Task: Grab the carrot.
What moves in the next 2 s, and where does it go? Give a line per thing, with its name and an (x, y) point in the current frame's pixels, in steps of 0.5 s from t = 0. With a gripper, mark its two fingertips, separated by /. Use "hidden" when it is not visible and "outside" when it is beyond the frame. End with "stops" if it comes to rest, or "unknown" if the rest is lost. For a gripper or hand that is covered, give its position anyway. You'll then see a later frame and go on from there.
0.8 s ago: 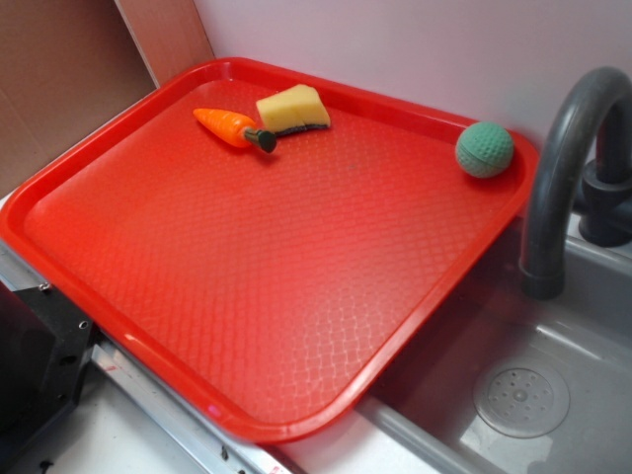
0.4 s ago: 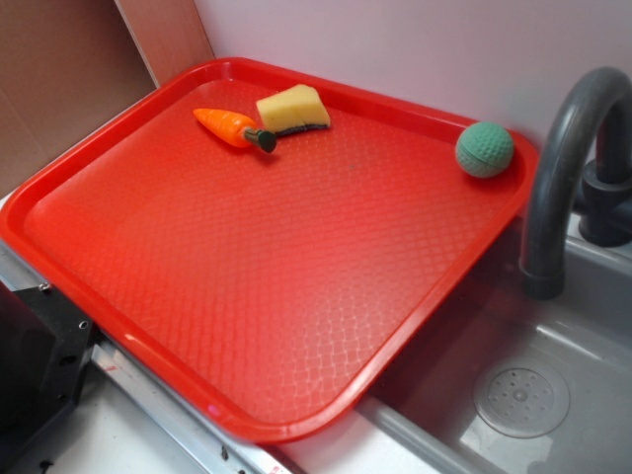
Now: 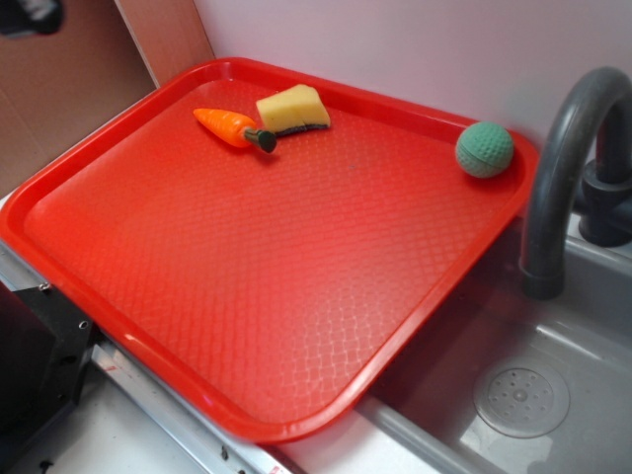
robot's right gripper: outside/(46, 30) (75, 70)/(155, 32) (137, 104)/(201, 66) (171, 124)/(220, 89) (217, 151)/(268, 122)

